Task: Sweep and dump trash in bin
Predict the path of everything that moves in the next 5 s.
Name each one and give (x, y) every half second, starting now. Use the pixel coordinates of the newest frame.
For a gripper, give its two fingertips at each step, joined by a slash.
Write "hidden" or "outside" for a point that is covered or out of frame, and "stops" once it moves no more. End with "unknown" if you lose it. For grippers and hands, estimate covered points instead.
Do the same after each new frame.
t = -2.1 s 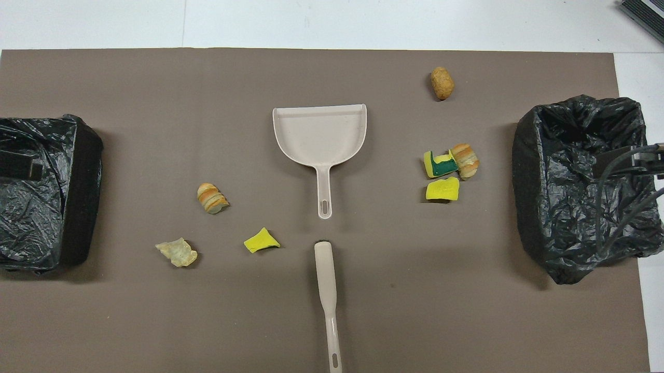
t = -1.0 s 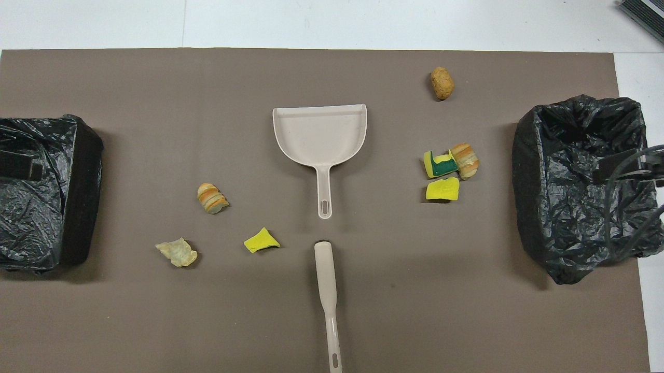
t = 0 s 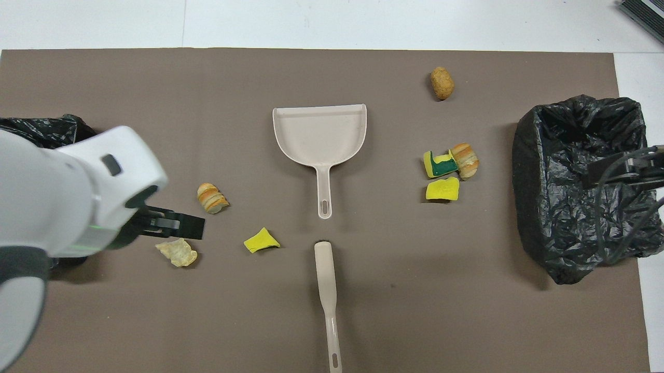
beige dustpan: (321, 148) (321, 148) (321, 148) (321, 148) (321, 148) (321, 148) (321, 148) (322, 144) (325, 137) (331, 139) (335, 169)
beige hand brush: (329, 306) (329, 306) (329, 306) (329, 306) (329, 306) (329, 306) (325, 306) (279, 306) (212, 299) (164, 291) (161, 288)
robot's left gripper: (241, 242)/(185, 235) (329, 288)/(281, 285) (346, 325)/(305, 320) (345, 334)/(314, 331) (344, 339)/(318, 337) (340, 349)/(327, 348) (330, 355)/(318, 354) (286, 364)/(273, 364) (233, 338)/(220, 343) (190, 319)/(177, 327) (183, 323)/(171, 330)
robot's right gripper: (619, 180)/(564, 182) (527, 151)/(480, 160) (418, 149)/(376, 159) (373, 160)/(334, 171) (354, 162)/(317, 174) (344, 167)/(312, 176) (340, 180)/(314, 187) (334, 182)/(322, 185) (344, 173)/(331, 176) (379, 162)/(369, 171) (384, 171)/(380, 184)

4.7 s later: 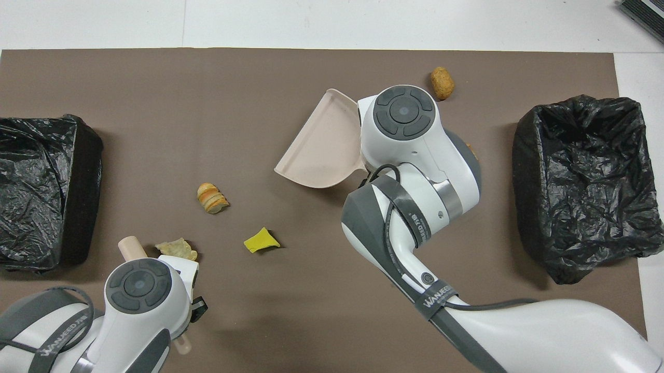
beige dustpan: (331, 146) (339, 190) (335, 214) stops
beige hand brush: (156, 293) (167, 283) (189, 270) (230, 265) (274, 265) (285, 257) (239, 228) (202, 208) (207, 212) (264, 230) (287, 228)
striped croissant piece: (213, 198) (213, 198) (213, 198) (217, 194) (220, 192) (220, 192) (220, 192) (220, 192) (239, 193) (282, 195) (303, 195)
pale croissant piece: (177, 252) (179, 250) (200, 240) (242, 235) (289, 235) (307, 232) stops
yellow sponge wedge: (261, 241) (261, 241) (261, 241) (279, 239) (309, 236) (324, 234) stops
robot's left gripper: (181, 325)/(169, 333) (186, 317)/(174, 323) (205, 304)/(193, 309) (245, 298)/(234, 302) (293, 308)/(281, 310) (299, 297)/(287, 299) (258, 271)/(246, 273) (189, 239)/(177, 239) (194, 248)/(182, 248) (271, 270)/(260, 269) (294, 269)/(282, 269)
robot's right gripper: (382, 166)/(375, 178) (386, 179)/(385, 193) (381, 206)/(382, 220) (372, 207)/(373, 220) stops

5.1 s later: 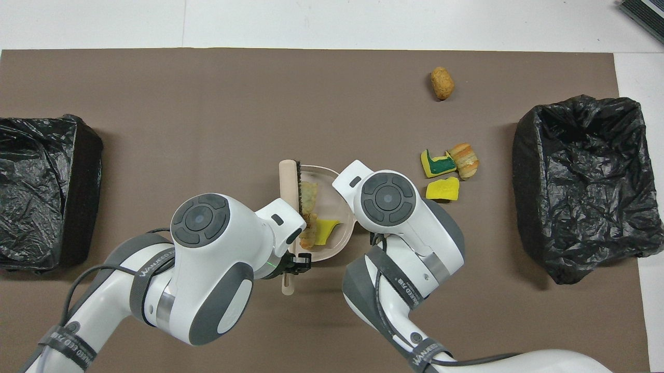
beige dustpan: (331, 213) (348, 202) (379, 190) (439, 186) (457, 192) (418, 205) (383, 214) (358, 216) (351, 215) (349, 213) (359, 203)
beige hand brush: (288, 226) (284, 233) (286, 263) (280, 263) (263, 253) (261, 250) (261, 249) (267, 246) (301, 258) (335, 258) (329, 283)
striped croissant piece: (306, 195) (321, 183) (355, 171) (413, 166) (431, 172) (396, 184) (360, 193) (340, 194) (333, 194) (335, 188) (344, 179)
pale croissant piece: (308, 231) (322, 218) (297, 218) (303, 218) (303, 218) (303, 218) (303, 218) (301, 218) (307, 213) (324, 225) (335, 211)
yellow sponge wedge: (326, 230) (344, 220) (377, 211) (437, 207) (456, 212) (418, 223) (382, 230) (355, 232) (348, 231) (350, 229) (358, 221)
robot's left gripper: (295, 267)/(283, 267) (293, 273)/(281, 274) (299, 302)/(286, 304) (294, 301)/(283, 304) (276, 285)/(265, 288) (275, 286)/(263, 288) (275, 285)/(263, 288) (279, 283)/(267, 285) (311, 298)/(299, 299) (346, 300)/(334, 300) (341, 328)/(328, 330)
robot's right gripper: (373, 205)/(374, 218) (393, 195)/(393, 208) (435, 179)/(436, 193) (499, 169)/(502, 184) (542, 170)/(546, 184) (474, 185)/(477, 199) (428, 199)/(430, 212) (406, 205)/(406, 217) (399, 206)/(399, 218) (397, 205)/(397, 217) (408, 194)/(408, 207)

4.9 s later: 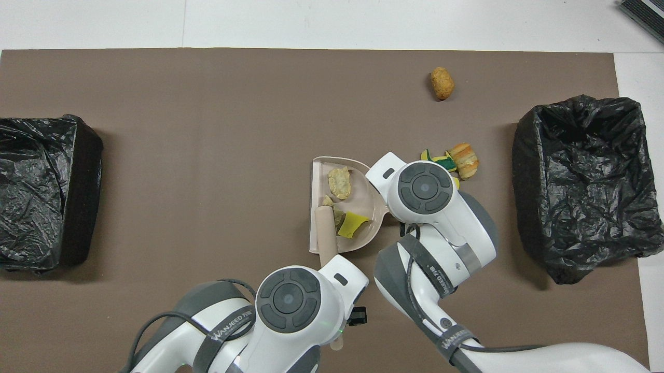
beige dustpan: (354, 206) (379, 191) (432, 185) (505, 179) (598, 181) (654, 187) (663, 197) (663, 200) (656, 186) (591, 182) (504, 180)
beige hand brush: (330, 276) (326, 314) (326, 329) (330, 334) stops
striped croissant piece: (339, 182) (363, 166) (416, 157) (486, 150) (579, 152) (638, 158) (634, 178) (608, 196) (608, 197) hidden hidden
pale croissant piece: (331, 213) (353, 201) (410, 194) (483, 188) (574, 189) (632, 194) (621, 205) (587, 212) (587, 212) hidden hidden
yellow sponge wedge: (353, 224) (378, 211) (435, 204) (509, 198) (601, 202) (648, 204) hidden (635, 214) hidden hidden hidden
robot's left gripper: (342, 320)/(329, 321) (341, 361)/(328, 364) outside outside outside (354, 351)/(313, 354) (304, 252)/(255, 248) (168, 185)/(105, 176) (35, 177)/outside (12, 164)/outside (19, 173)/outside
robot's right gripper: (403, 198)/(403, 211) (429, 181)/(430, 195) (489, 168)/(492, 182) (563, 159)/(567, 173) outside outside outside outside outside outside (562, 203)/(555, 216)

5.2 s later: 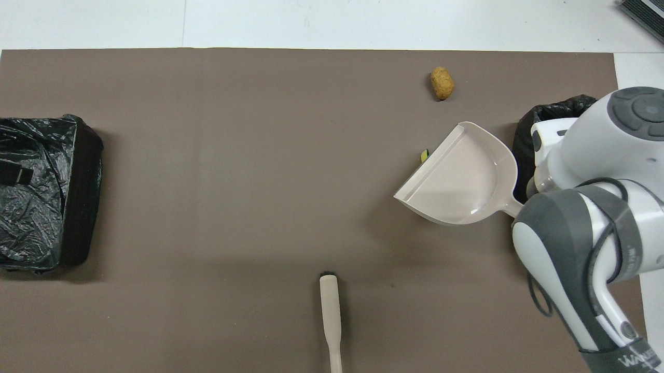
beige dustpan: (467, 179) (417, 182) (371, 179) (332, 170) (322, 169) (322, 169) (322, 169) (322, 169) (322, 169) (324, 166) (328, 159)
robot's left gripper: (23, 176)/outside (24, 180)/outside (25, 182)/outside (25, 183)/outside (26, 183)/outside (46, 167)/outside (164, 154)/(108, 137) (294, 179)/(248, 169) (342, 201)/(303, 196) (346, 210)/(314, 207) (325, 203)/(311, 200)
robot's right gripper: (526, 211)/(517, 223) (459, 230)/(445, 235) (395, 223)/(380, 226) (345, 206)/(331, 207) (341, 201)/(317, 202) (359, 204)/(318, 205) (350, 277)/(308, 278) (346, 342)/(305, 343) (351, 371)/(318, 372) (352, 369)/(322, 369) (349, 368)/(327, 368)

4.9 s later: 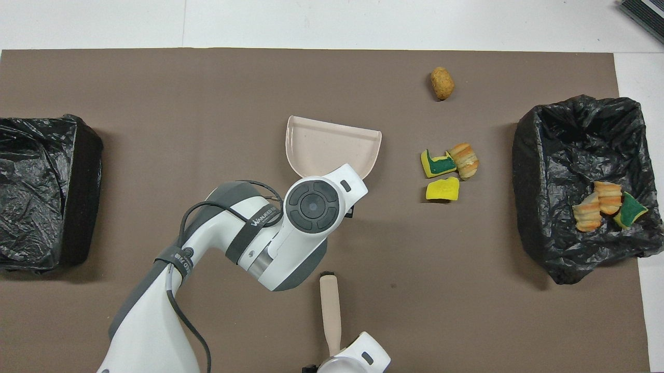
beige dustpan: (330, 160) (318, 156) (314, 164) (312, 182) (322, 196) stops
beige hand brush: (333, 337) (337, 331) (382, 284) (434, 219) (492, 196) (481, 203) (409, 209) (366, 212) (397, 190) (463, 148) (478, 107)
green and yellow sponge piece: (438, 164) (438, 164) (438, 164) (438, 164) (437, 164) (427, 165) (357, 185) (319, 203) (309, 210) stops
orange striped croissant piece: (465, 160) (465, 160) (465, 160) (465, 160) (464, 159) (453, 159) (378, 168) (335, 181) (322, 184) stops
yellow sponge block: (443, 190) (443, 190) (443, 190) (443, 190) (443, 190) (442, 190) (386, 207) (346, 210) (338, 208) (341, 204) (340, 200)
robot's left gripper: (328, 206)/(314, 204) (302, 196)/(289, 190) (278, 194)/(270, 183) (264, 203)/(260, 190) (275, 218)/(271, 203) (272, 232)/(266, 210) (270, 226)/(266, 214) stops
robot's right gripper: (350, 369)/(326, 368) (342, 363)/(331, 363) (384, 317)/(372, 316) (444, 237)/(432, 237) (507, 216)/(496, 216) (488, 223)/(478, 225) (419, 229)/(409, 232) (362, 236)/(352, 239) (403, 214)/(392, 216) (486, 169)/(475, 171) (492, 121)/(482, 125)

